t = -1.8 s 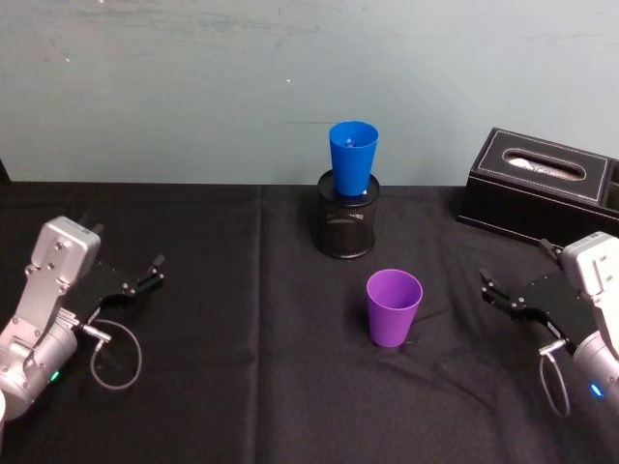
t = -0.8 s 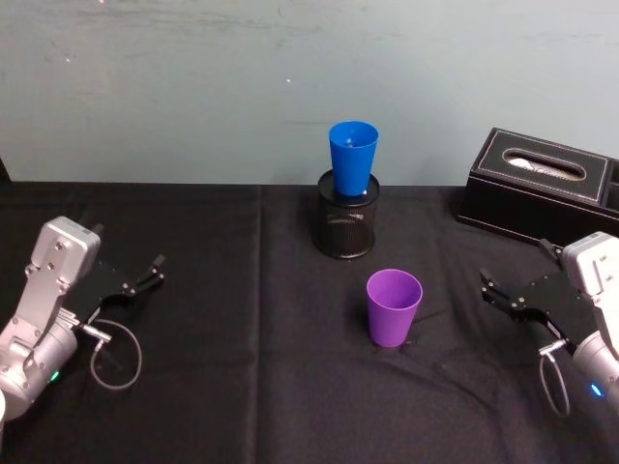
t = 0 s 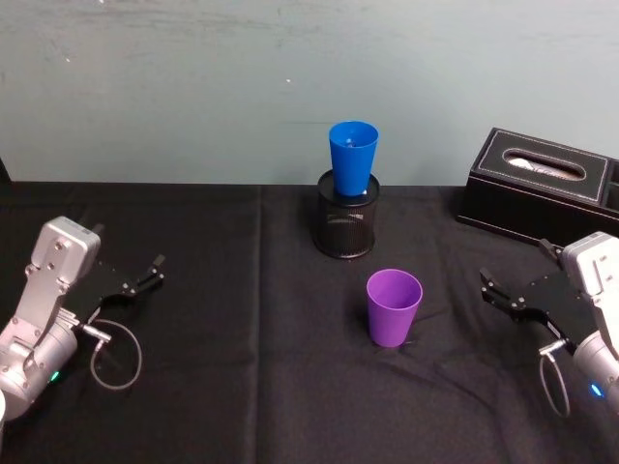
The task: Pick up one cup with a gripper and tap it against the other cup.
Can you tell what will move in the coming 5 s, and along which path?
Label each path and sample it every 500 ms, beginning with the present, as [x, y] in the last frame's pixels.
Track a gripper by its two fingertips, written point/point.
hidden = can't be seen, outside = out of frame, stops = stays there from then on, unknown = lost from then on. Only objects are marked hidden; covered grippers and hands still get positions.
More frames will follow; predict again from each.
robot's right gripper: [485, 276]/[540, 248] [485, 276]/[540, 248] [482, 288]/[537, 259] [474, 301]/[529, 273] [452, 313]/[505, 283] [423, 326]/[473, 293] [400, 332]/[446, 297] [387, 328]/[432, 292] [375, 316]/[419, 281] [368, 312]/[411, 277] [366, 314]/[408, 280]

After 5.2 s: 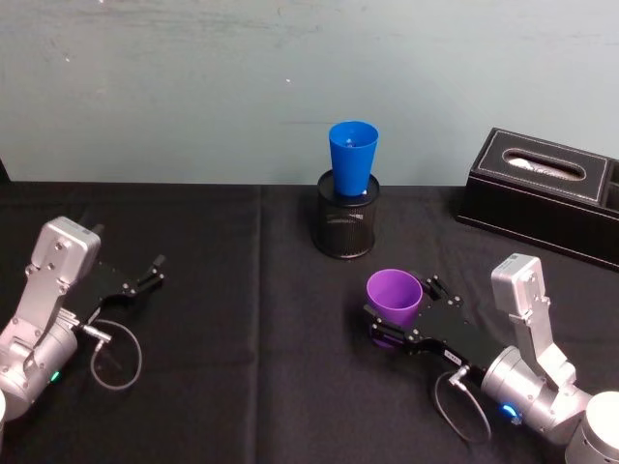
purple plastic cup: [393, 306] [393, 306] [393, 306] [393, 305] [407, 283] [417, 265] [424, 254] [417, 236] [413, 212] [407, 194] [401, 182]
robot's right gripper: [366, 314]/[408, 280] [369, 309]/[404, 282] [371, 308]/[402, 283] [371, 308]/[402, 283] [381, 290]/[415, 267] [398, 260]/[436, 237] [400, 255]/[438, 233] [393, 236]/[430, 214] [390, 210]/[426, 189] [385, 194]/[420, 172] [380, 182]/[414, 160]

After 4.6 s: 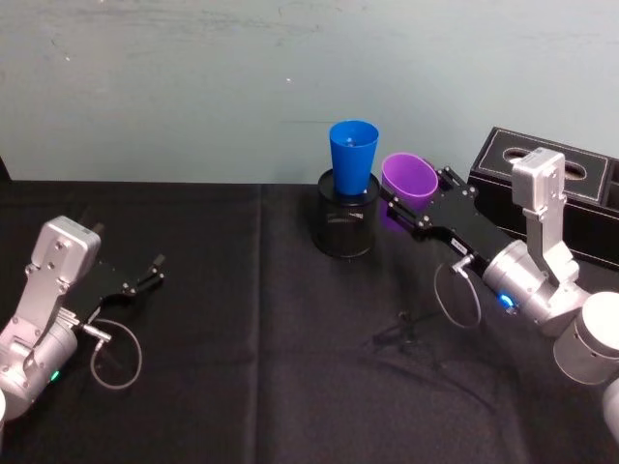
purple plastic cup: [406, 190] [399, 179] [392, 171] [386, 168] [384, 168] [382, 164] [382, 162] [385, 162] [391, 170] stops
robot's right gripper: [384, 190]/[418, 169] [378, 179]/[412, 158] [370, 173]/[403, 151] [365, 169]/[397, 146] [363, 168]/[395, 145] [360, 165]/[392, 141] [360, 162]/[392, 139] [363, 163]/[396, 140] [370, 173]/[404, 149] stops

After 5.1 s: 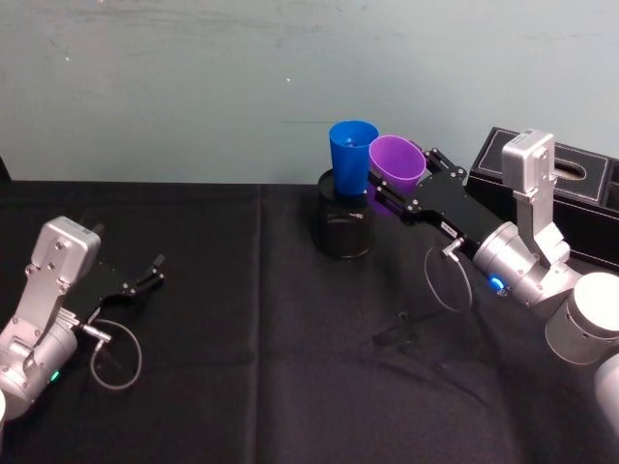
purple plastic cup: [395, 174] [395, 173] [395, 181] [397, 192] [399, 210] [402, 231] [403, 252] [400, 273] [397, 287] [396, 294] [395, 300]
robot's right gripper: [372, 175]/[406, 151] [372, 174]/[406, 151] [373, 181]/[406, 157] [374, 193]/[407, 169] [377, 212]/[410, 188] [380, 233]/[412, 207] [381, 255]/[412, 229] [379, 276]/[409, 251] [376, 291]/[406, 265] [374, 297]/[404, 272] [373, 303]/[403, 278]

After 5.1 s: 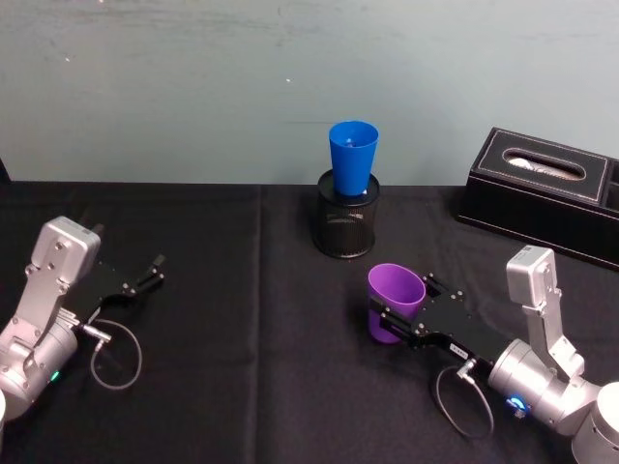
robot's right gripper: [373, 303]/[403, 278] [373, 304]/[403, 279] [373, 304]/[403, 279] [373, 304]/[403, 279] [373, 304]/[403, 279] [373, 304]/[403, 279] [370, 307]/[406, 277] [369, 309]/[409, 275] [373, 298]/[414, 264] [373, 287]/[414, 252] [373, 288]/[415, 253]

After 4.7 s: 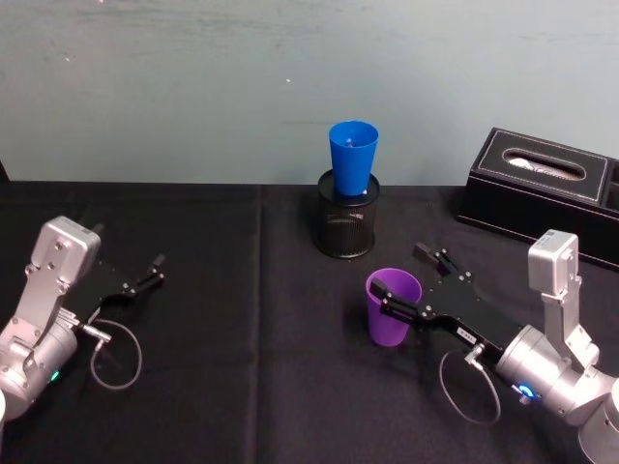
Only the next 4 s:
robot's right gripper: [373, 287]/[415, 253] [373, 288]/[414, 253] [392, 275]/[437, 245] [434, 256]/[484, 235] [452, 260]/[505, 244] [453, 266]/[506, 251] [443, 273]/[494, 257] stops

